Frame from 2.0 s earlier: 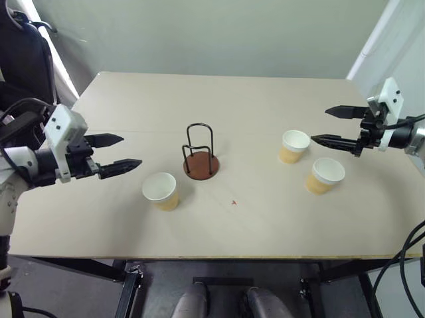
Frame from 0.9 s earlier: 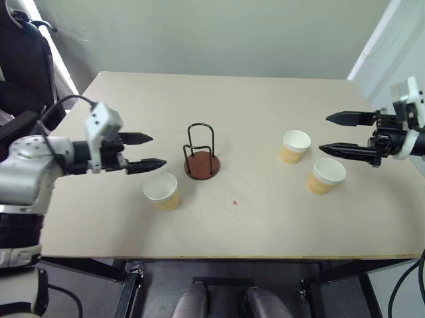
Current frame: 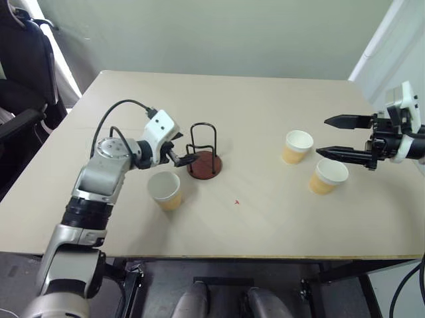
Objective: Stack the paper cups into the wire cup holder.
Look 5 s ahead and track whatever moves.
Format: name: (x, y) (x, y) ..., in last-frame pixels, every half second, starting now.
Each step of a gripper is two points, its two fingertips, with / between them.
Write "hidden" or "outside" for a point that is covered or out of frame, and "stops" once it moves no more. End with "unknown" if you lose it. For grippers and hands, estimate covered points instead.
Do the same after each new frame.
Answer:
wire cup holder with wooden base: (203, 154) (203, 150) (223, 179) (240, 204) (244, 202) (244, 199) (240, 199) (239, 199) (238, 199) stops
left gripper: (183, 134)/(200, 156) (193, 141)/(195, 144) (213, 164)/(214, 168) (233, 185)/(231, 189) (237, 183)/(235, 187) (239, 180)/(231, 193) (225, 165)/(217, 197) (187, 138)/(186, 177) (154, 166)/(155, 203) stops
right gripper: (324, 121)/(315, 150) (324, 124)/(315, 152) (326, 125)/(317, 153) (327, 126)/(317, 154) (327, 126)/(317, 154) (327, 127)/(317, 154) (328, 133)/(318, 161) (328, 158)/(323, 186) (315, 172)/(313, 195) (310, 175)/(308, 182) (322, 168)/(318, 190)

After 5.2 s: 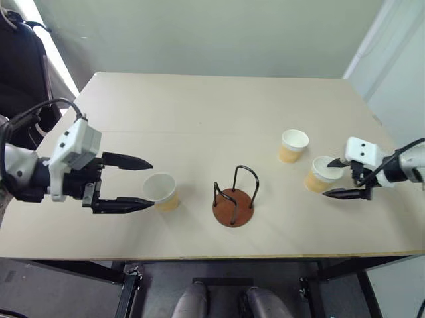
yellow and white paper cup: (324, 174) (304, 159) (280, 140) (256, 151) (242, 174) (231, 193) (230, 193) stops
yellow and white paper cup: (293, 146) (292, 146) (292, 146) (292, 146) hidden (291, 146) (290, 145) (276, 142) (253, 138) (234, 163) (233, 173)
yellow and white paper cup: (161, 191) (161, 192) (160, 192) (159, 192) (159, 192) (159, 192) (156, 193) (154, 193) stops
right gripper: (327, 166)/(322, 193) (305, 156)/(300, 179) (286, 141)/(279, 158) (265, 148)/(258, 168) (248, 160)/(253, 189) (241, 151)/(256, 189) (273, 141)/(276, 168) (278, 137)/(275, 157) (266, 136)/(261, 152) (249, 159)/(242, 175) (243, 171)/(244, 184)

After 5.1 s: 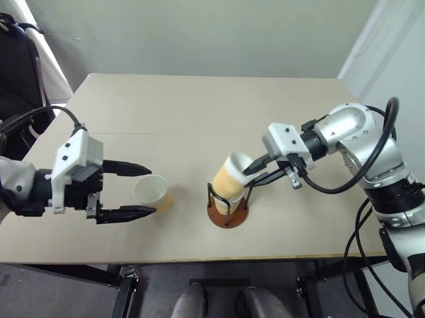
wire cup holder with wooden base: (229, 201) (233, 201) (231, 201) (232, 201) (234, 201) (236, 201) stops
yellow and white paper cup: (228, 195) (232, 196) (230, 196) (232, 196) (234, 197) (236, 197) (238, 197) stops
yellow and white paper cup: (233, 176) (234, 191) (232, 193) (233, 193) (235, 193) (238, 193) stops
yellow and white paper cup: (153, 194) (158, 193) (155, 194) (170, 169) (190, 136) (211, 103) (239, 151) (251, 163) (248, 180) (242, 188) (242, 187)
left gripper: (152, 172)/(157, 209) (148, 180)/(151, 217) (151, 184)/(152, 218) (165, 161)/(165, 186) (182, 133)/(182, 147) (198, 104)/(199, 108) (230, 148)/(228, 152) (241, 161)/(240, 165) (246, 163)/(237, 176) (226, 138)/(217, 169) (177, 142)/(180, 172)
right gripper: (242, 173)/(244, 186) (278, 134)/(291, 172) (313, 127)/(328, 172) (319, 128)/(333, 173) (319, 128)/(330, 172) (319, 128)/(327, 172) (327, 136)/(330, 181) (332, 141)/(331, 187) (334, 141)/(332, 187) (331, 152)/(328, 191) (334, 164)/(332, 198)

